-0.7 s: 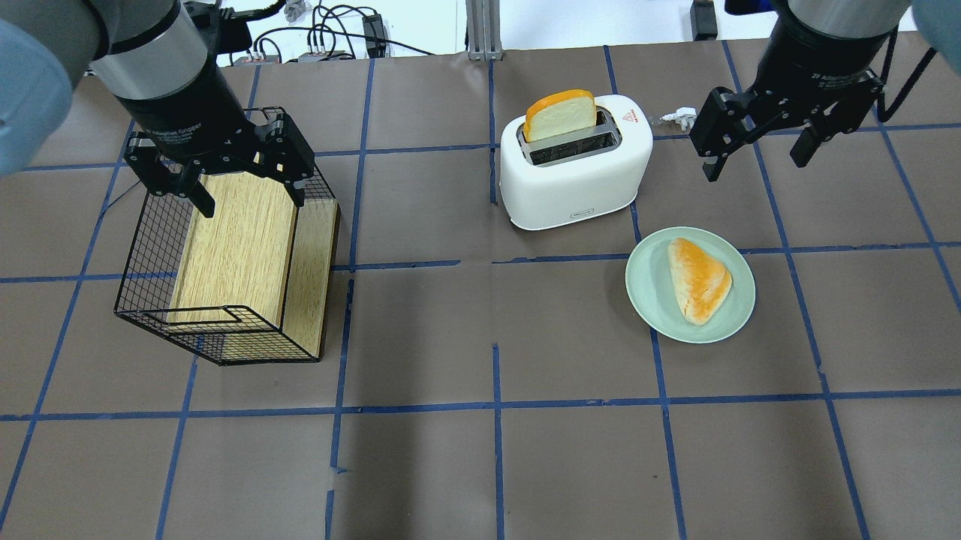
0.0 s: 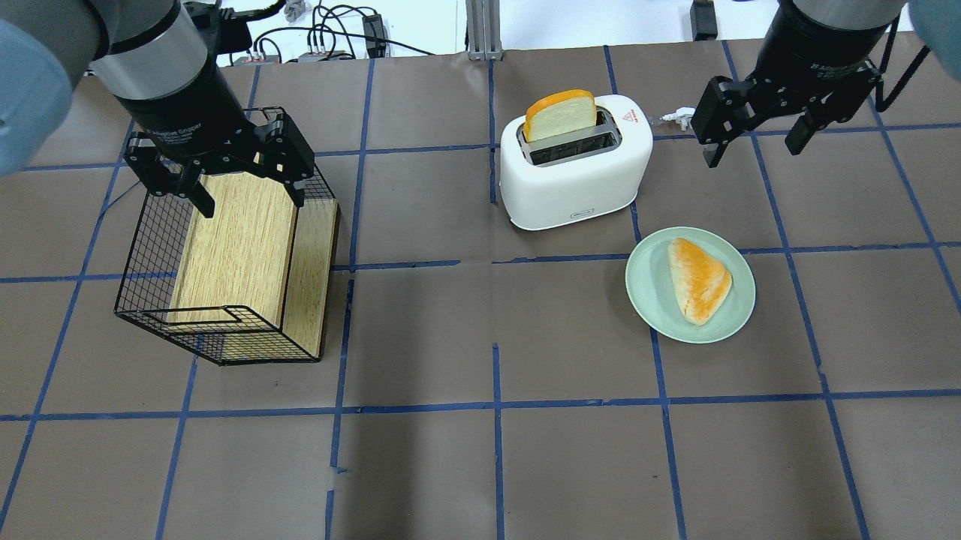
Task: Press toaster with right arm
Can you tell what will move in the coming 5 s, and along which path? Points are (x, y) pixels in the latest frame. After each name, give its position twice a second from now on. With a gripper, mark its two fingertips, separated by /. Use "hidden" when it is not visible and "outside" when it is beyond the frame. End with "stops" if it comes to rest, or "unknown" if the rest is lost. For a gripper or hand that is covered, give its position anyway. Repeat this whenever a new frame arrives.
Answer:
right gripper: (710, 165)/(793, 152) (714, 133)/(767, 124) (719, 100)/(741, 97) (709, 89)/(716, 90) (689, 98)/(695, 99) (674, 109)/(679, 110) (665, 122)/(671, 124) (662, 127)/(668, 129) (659, 127)/(665, 130) (656, 136)/(662, 139) (655, 142)/(661, 145)

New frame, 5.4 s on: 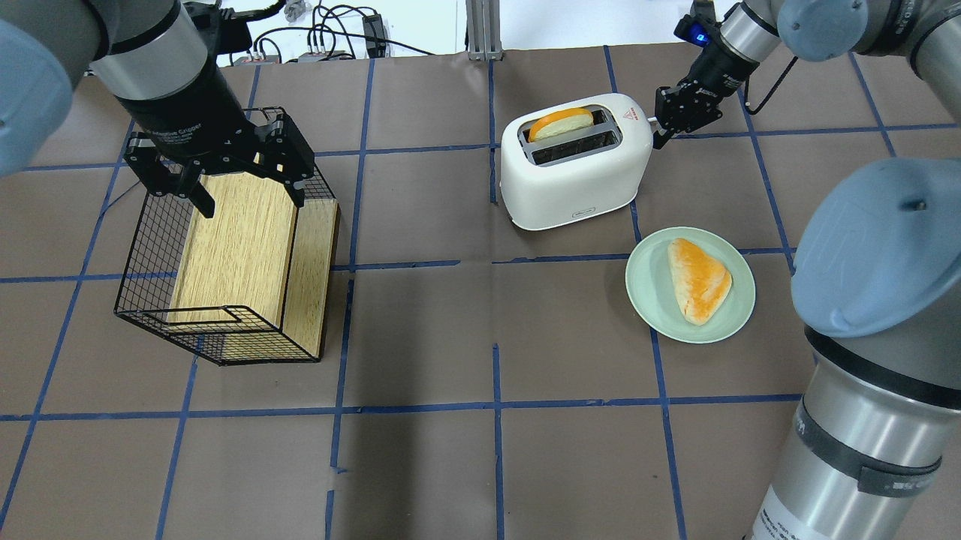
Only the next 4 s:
right gripper: (655, 144)/(661, 147) (676, 95)/(692, 97) (678, 55)/(726, 42) (684, 55)/(754, 35) (698, 93)/(774, 74) (713, 131)/(795, 113) (719, 153)/(803, 135) (724, 170)/(808, 152) (727, 183)/(811, 165)

